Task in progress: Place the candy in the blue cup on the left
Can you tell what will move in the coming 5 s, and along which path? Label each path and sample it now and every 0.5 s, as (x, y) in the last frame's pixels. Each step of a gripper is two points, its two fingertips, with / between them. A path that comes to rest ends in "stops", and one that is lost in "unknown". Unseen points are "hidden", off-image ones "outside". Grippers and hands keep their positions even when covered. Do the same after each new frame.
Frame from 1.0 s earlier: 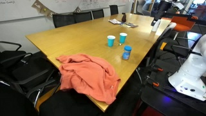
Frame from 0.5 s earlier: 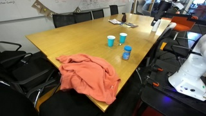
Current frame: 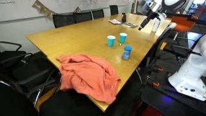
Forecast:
small wrapped candy: (120, 44) (120, 44) (120, 44) (120, 44) (120, 44) (120, 44) (120, 44) (120, 44) (120, 44) (119, 42) (119, 36)
gripper: (142, 27)/(139, 30) (135, 36)/(130, 37) (131, 39)/(125, 40) (127, 39)/(121, 40) (125, 41)/(119, 41) (125, 42)/(119, 43) (125, 43)/(119, 44) (125, 44)/(119, 44) (122, 44)/(119, 45) (120, 44)/(120, 44) (120, 36)/(119, 36)

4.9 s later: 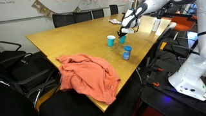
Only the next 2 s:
small wrapped candy: (119, 38) (116, 27) (115, 32) hidden hidden
gripper: (120, 38)/(119, 38) (117, 27)/(116, 26) (116, 32)/(115, 32) (116, 33)/(112, 32) (117, 29)/(111, 27)

